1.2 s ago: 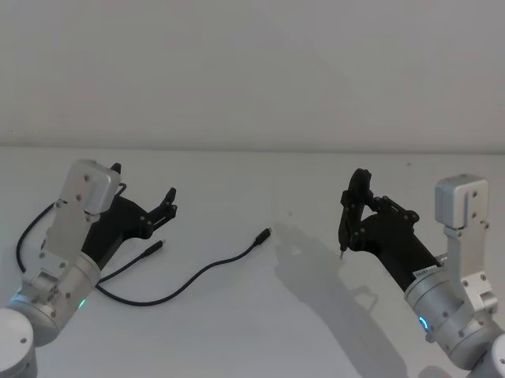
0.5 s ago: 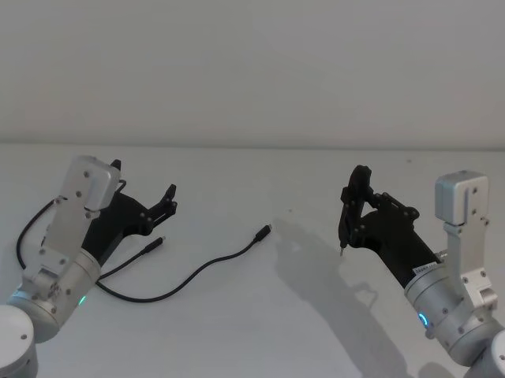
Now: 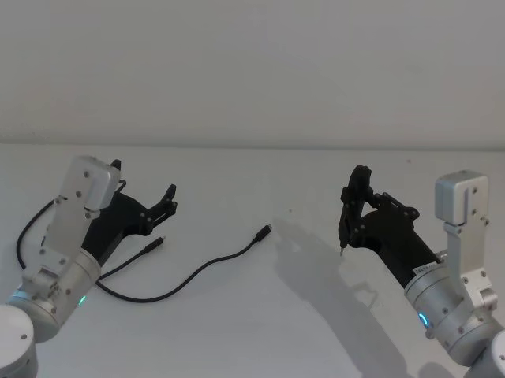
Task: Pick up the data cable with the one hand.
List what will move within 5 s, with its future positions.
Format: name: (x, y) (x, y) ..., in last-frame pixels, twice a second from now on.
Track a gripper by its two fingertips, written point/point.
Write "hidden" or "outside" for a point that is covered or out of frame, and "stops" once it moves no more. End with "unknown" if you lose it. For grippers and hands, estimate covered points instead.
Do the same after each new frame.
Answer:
black test pen: (353, 206) (353, 207) (353, 208) (352, 208) (352, 206) (338, 194) (324, 183) (310, 172) (298, 164) (295, 161) (294, 161)
robot's left gripper: (119, 163)/(171, 188) (119, 163)/(171, 188) (119, 163)/(171, 188) (119, 163)/(171, 188) (122, 161)/(174, 187) (146, 163)/(194, 194) (181, 191)/(221, 227) (192, 215)/(228, 253) (197, 227)/(232, 265) (201, 235)/(234, 271) (201, 235)/(233, 271)
robot's right gripper: (346, 191)/(360, 187) (346, 191)/(360, 187) (346, 191)/(360, 187) (346, 191)/(360, 187) (345, 188)/(360, 184) (335, 165)/(349, 161) (321, 158)/(334, 154) (306, 153)/(319, 149) (294, 145)/(306, 141) (291, 143)/(302, 139) (290, 143)/(301, 140)

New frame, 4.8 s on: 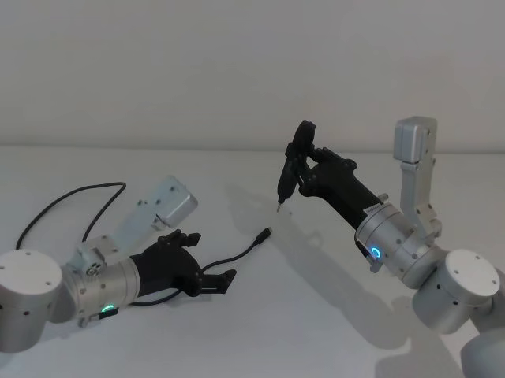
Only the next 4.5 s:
black test pen: (294, 161) (294, 161) (295, 161) (294, 165) (293, 170) (292, 174) (289, 176) (284, 178) stops
robot's left gripper: (200, 235)/(233, 271) (202, 239)/(233, 275) (200, 242)/(231, 279) (203, 246)/(228, 275) (209, 254)/(219, 267) (211, 259)/(213, 262) stops
robot's right gripper: (290, 143)/(302, 139) (290, 144)/(301, 140) (291, 146)/(302, 142) (292, 147)/(303, 143) (292, 151)/(303, 148) (287, 158)/(299, 154) (284, 160)/(295, 156) (279, 160)/(290, 156) (276, 161)/(287, 157) (275, 161)/(286, 157)

